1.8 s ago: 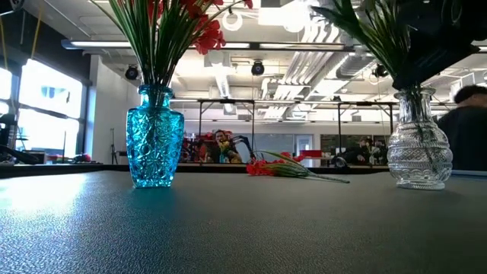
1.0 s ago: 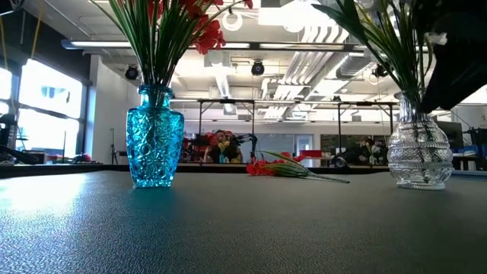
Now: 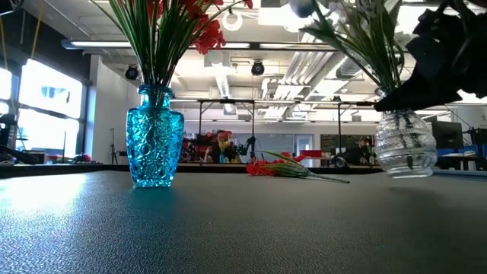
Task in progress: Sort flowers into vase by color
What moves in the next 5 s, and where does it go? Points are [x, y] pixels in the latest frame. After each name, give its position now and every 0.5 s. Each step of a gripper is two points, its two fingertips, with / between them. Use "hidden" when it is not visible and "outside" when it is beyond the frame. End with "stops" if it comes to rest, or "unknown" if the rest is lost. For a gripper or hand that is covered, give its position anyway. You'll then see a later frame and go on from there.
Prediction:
clear glass vase: [404, 136] [392, 138] [380, 142] [364, 149] [371, 150] [377, 152] [381, 152] stops
white flower bouquet: [371, 45] [372, 56] [367, 69] [332, 87] [343, 83] [357, 78] [378, 75] stops
right gripper: [374, 107]/[384, 109] [372, 112]/[384, 113] [367, 119]/[381, 119] [346, 134]/[359, 132] [353, 136]/[367, 133] [362, 141]/[379, 135] [371, 153]/[401, 142] [364, 148]/[394, 140] [340, 162]/[368, 157] [316, 177]/[343, 174] [315, 180]/[326, 179]

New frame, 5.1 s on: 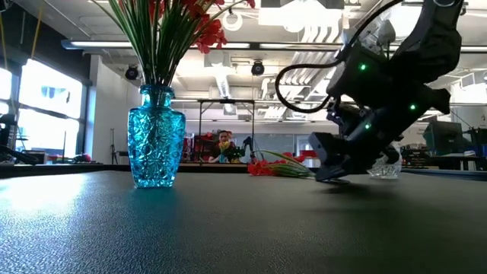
red flower sprig: [289, 168] [282, 168] [282, 169] [281, 169] [280, 169] [280, 168] [279, 168] [279, 168] [275, 170] [264, 151] [299, 26]
right gripper: [317, 180]/[323, 180] [326, 168]/[335, 167] [308, 172]/[322, 169] [290, 176]/[310, 170] [284, 173]/[303, 167] [295, 159]/[305, 157] [285, 156]/[304, 153] [275, 169]/[301, 164] [275, 177]/[283, 177] [272, 153]/[279, 153] [307, 28]/[314, 29]

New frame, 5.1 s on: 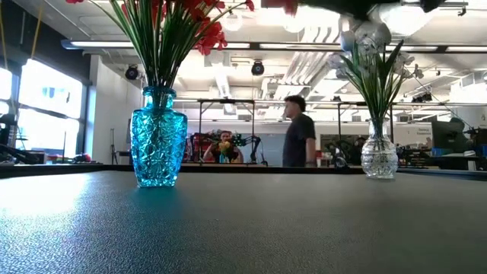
red flower sprig: [306, 2] hidden hidden hidden hidden hidden [68, 2] [97, 2] [135, 8] [147, 12] [158, 17]

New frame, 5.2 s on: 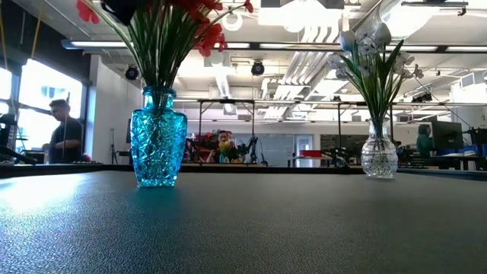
red flower sprig: [163, 19] [169, 22] [175, 25] [180, 27] [175, 25] [174, 23] [176, 27] [177, 32] [179, 37] [180, 42] [181, 46]
blue glass vase: [158, 138] [158, 138] [158, 138] [158, 138] [158, 138] [157, 137] [162, 138] [167, 139] [172, 140] stops
left gripper: [127, 26]/[132, 21] [87, 26]/[88, 22] [47, 26]/[44, 22] [23, 47]/[20, 44] [24, 58]/[21, 55] [24, 58]/[21, 55] [25, 58]/[22, 55] [25, 58]/[22, 55] [25, 58]/[22, 55] [41, 90]/[41, 86] [57, 122]/[60, 117]
right gripper: outside outside outside outside outside [154, 9]/[163, 14] [153, 19]/[163, 26] [151, 29]/[164, 39] [150, 40]/[164, 52] [199, 93]/[210, 102] [248, 147]/[255, 152]

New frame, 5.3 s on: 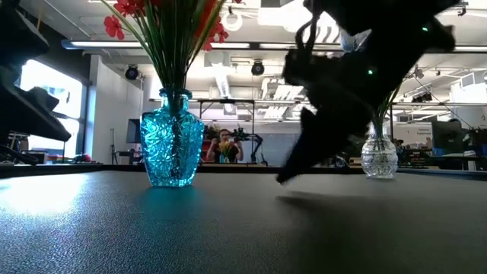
red flower sprig: [182, 49] [182, 49] [182, 49] [182, 49] [178, 49] [198, 50] [246, 52] [272, 54] [280, 55] stops
blue glass vase: [172, 140] [172, 140] [172, 140] [172, 140] [172, 139] [200, 132] [250, 128] [271, 139] [275, 141] stops
red flower bouquet: [170, 49] [170, 49] [170, 49] [170, 49] [167, 48] [187, 47] [236, 50] [262, 52] [268, 53] stops
left gripper: [67, 141]/[71, 136] [88, 136]/[92, 131] [96, 136]/[100, 131] [114, 134]/[118, 130] [126, 134]/[129, 129] [126, 139]/[130, 134] [128, 141]/[132, 137] [139, 138]/[142, 134] [141, 138]/[145, 133] [147, 133]/[151, 128] [163, 121]/[166, 116]
right gripper: [277, 180]/[282, 183] [206, 85]/[228, 100] [180, 78]/[208, 94] [156, 82]/[186, 96] [144, 88]/[168, 97] [179, 88]/[191, 93] [233, 87]/[242, 91] [256, 98]/[265, 102] [271, 94]/[281, 108] [294, 85]/[306, 99] [333, 72]/[347, 70]

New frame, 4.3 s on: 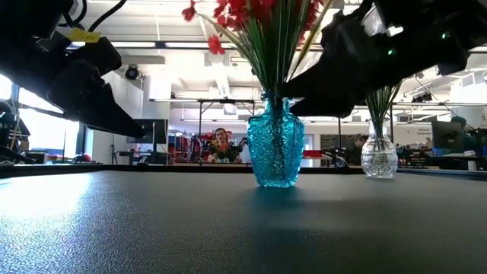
left gripper: [141, 138]/[145, 133] [157, 126]/[160, 121] [172, 114]/[175, 109] [175, 100]/[177, 93] [160, 85]/[161, 77] [150, 81]/[151, 74] [140, 78]/[141, 71] [135, 74]/[135, 67] [132, 69]/[133, 62] stops
right gripper: [278, 91]/[290, 110] [317, 77]/[331, 81] [357, 64]/[371, 52] [382, 47]/[398, 25] [386, 32]/[402, 5] [381, 39]/[394, 14] [376, 45]/[386, 22] [379, 45]/[387, 29] [387, 40]/[395, 35] [396, 35]/[403, 41] [380, 61]/[384, 66]

